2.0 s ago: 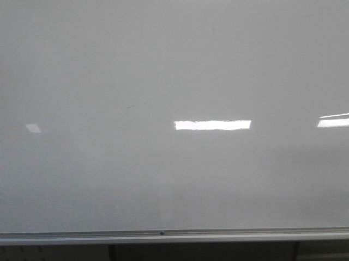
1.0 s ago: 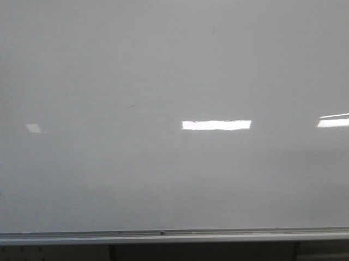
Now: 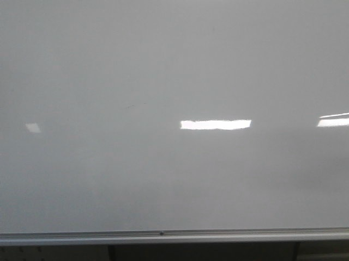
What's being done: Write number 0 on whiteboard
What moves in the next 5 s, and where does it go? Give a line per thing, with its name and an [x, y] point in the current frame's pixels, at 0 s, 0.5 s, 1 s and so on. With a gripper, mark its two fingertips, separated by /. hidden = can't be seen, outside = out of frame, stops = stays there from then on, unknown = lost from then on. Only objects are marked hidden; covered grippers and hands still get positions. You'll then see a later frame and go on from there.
taped whiteboard marker: hidden hidden hidden hidden hidden hidden hidden hidden [49, 128] [89, 160] [90, 160]
left gripper: outside outside outside outside outside outside outside outside [44, 155]/[49, 146] [69, 207]/[80, 191] [70, 207]/[80, 192]

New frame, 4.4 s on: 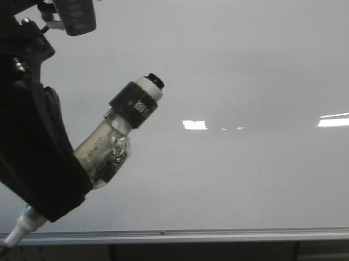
taped whiteboard marker: [89, 160] [90, 160] [90, 160] [90, 160] [91, 157] [137, 151] [275, 138] [264, 81] [254, 24] [251, 12] [254, 25]
left gripper: [69, 207]/[80, 191] [69, 207]/[80, 192] [70, 207]/[81, 192] [71, 207]/[82, 192] [69, 209]/[83, 188] [63, 219]/[93, 177] [66, 217]/[97, 177] [73, 210]/[97, 179] [79, 203]/[97, 180] [82, 200]/[97, 181] [82, 200]/[97, 181]
right gripper: outside outside outside [108, 114]/[125, 126] [109, 113]/[126, 125] [152, 111]/[168, 122] [283, 121]/[296, 124] outside outside outside outside

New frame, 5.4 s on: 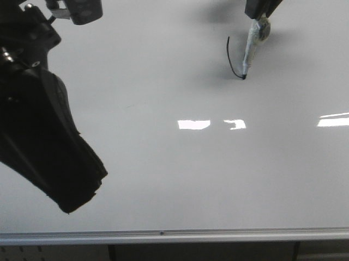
taped whiteboard marker: [256, 36] [259, 19] [256, 6] [229, 4] [203, 5] [241, 76] [200, 53] [186, 44] [159, 68] [70, 91] [1, 82]
left gripper: [82, 200]/[97, 181] [82, 200]/[97, 181] [82, 200]/[97, 180] [84, 199]/[99, 179] [97, 190]/[112, 168] [138, 146]/[150, 121] [174, 93]/[169, 114] [178, 87]/[175, 108] [151, 112]/[153, 116] [120, 141]/[125, 132] outside
right gripper: [251, 16]/[264, 14] outside outside outside outside [243, 32]/[264, 36] outside outside outside outside outside

